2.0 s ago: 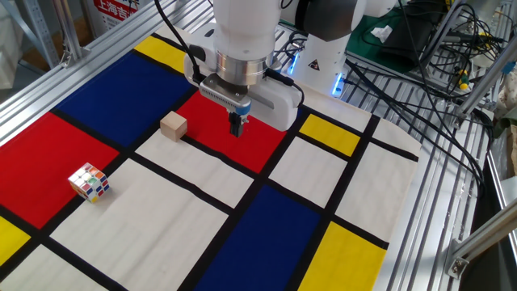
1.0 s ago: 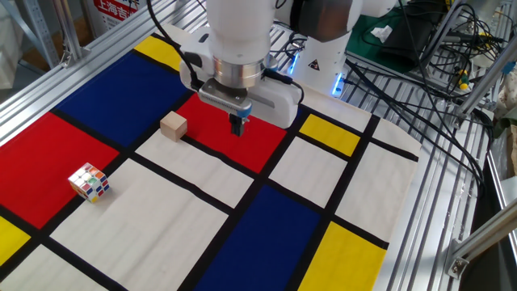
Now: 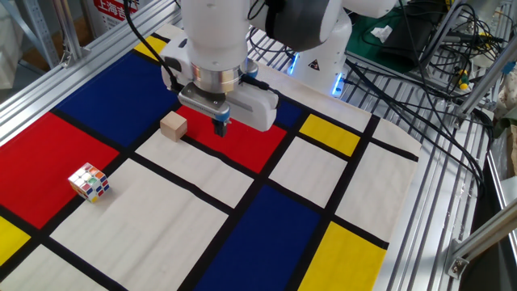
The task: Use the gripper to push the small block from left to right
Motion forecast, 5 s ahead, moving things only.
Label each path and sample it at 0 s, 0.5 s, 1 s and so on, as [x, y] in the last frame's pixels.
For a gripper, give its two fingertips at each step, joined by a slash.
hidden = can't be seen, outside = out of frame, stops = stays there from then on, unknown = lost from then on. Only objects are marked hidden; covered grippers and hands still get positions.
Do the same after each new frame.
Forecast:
gripper: [220, 134]/[220, 134] [209, 126]/[209, 126] [193, 116]/[193, 116] [173, 107]/[173, 107] [170, 104]/[170, 104] [165, 102]/[165, 102] [166, 108]/[166, 108] stops

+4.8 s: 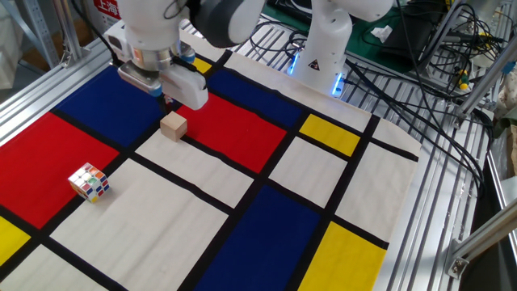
gripper: [165, 111]/[165, 111] [160, 111]/[160, 111] [146, 103]/[146, 103] [144, 94]/[144, 94] [154, 87]/[154, 87] [160, 93]/[160, 93] [159, 96]/[159, 96] [157, 101]/[157, 101] [157, 105]/[157, 105] stops

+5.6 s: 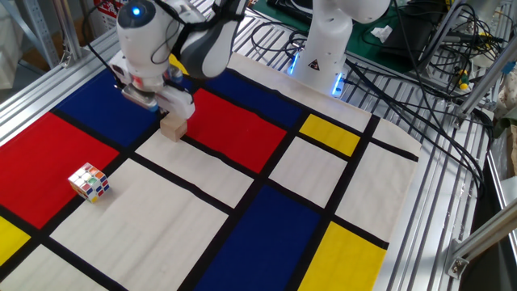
small wooden block: [174, 126] [174, 126] [174, 127] [176, 128] [179, 129] [182, 131] [186, 133] [190, 135] [191, 136] [196, 139] [201, 142]
gripper: [161, 119]/[161, 119] [161, 121]/[161, 121] [163, 121]/[163, 121] [166, 121]/[166, 121] [170, 123]/[170, 123] [172, 123]/[172, 123] [176, 127]/[176, 127] [180, 127]/[180, 127] [182, 127]/[182, 127] [185, 129]/[185, 129] [193, 131]/[193, 131]

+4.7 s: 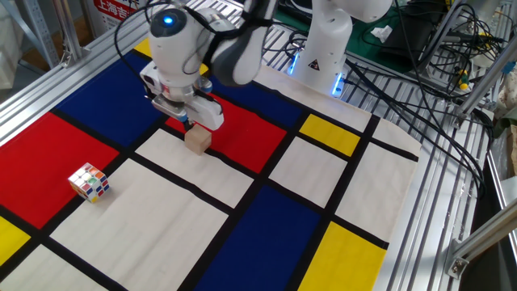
small wooden block: [198, 140] [204, 143] [205, 144] [209, 146] [213, 149] [217, 151] [219, 151] [220, 152] [223, 154] [226, 157] [229, 159]
gripper: [187, 130]/[187, 130] [195, 133]/[195, 133] [196, 135]/[196, 135] [194, 137]/[194, 137] [200, 140]/[200, 140] [207, 142]/[207, 142] [209, 141]/[209, 141] [209, 142]/[209, 142] [212, 145]/[212, 145] [218, 149]/[218, 149] [220, 150]/[220, 150]

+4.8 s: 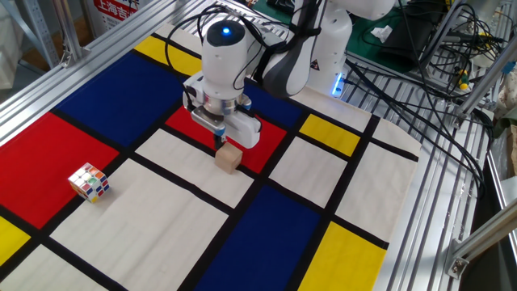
small wooden block: [229, 158] [230, 159] [230, 159] [230, 159] [235, 162] [245, 168] [254, 174] stops
gripper: [219, 149]/[219, 149] [220, 150]/[220, 150] [219, 149]/[219, 149] [219, 150]/[219, 150] [220, 150]/[220, 150] [231, 155]/[231, 155] [247, 162]/[247, 162] [247, 164]/[247, 164] [243, 166]/[243, 166] stops

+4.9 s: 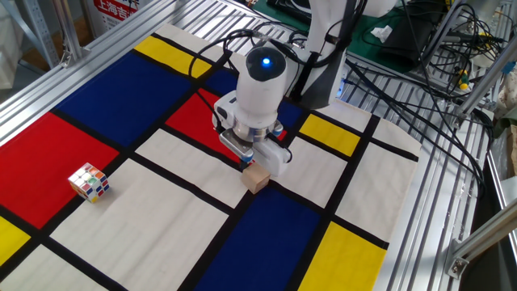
small wooden block: [256, 177] [258, 179] [260, 181] [261, 182] [261, 182] [262, 183] [263, 184] [265, 185] [267, 187] [271, 190] [273, 192]
gripper: [243, 168]/[243, 168] [244, 170]/[244, 170] [250, 172]/[250, 172] [249, 172]/[249, 172] [246, 171]/[246, 171] [247, 172]/[247, 172] [253, 174]/[253, 174] [255, 174]/[255, 174] [256, 174]/[256, 174] [259, 180]/[259, 180] [262, 181]/[262, 181]

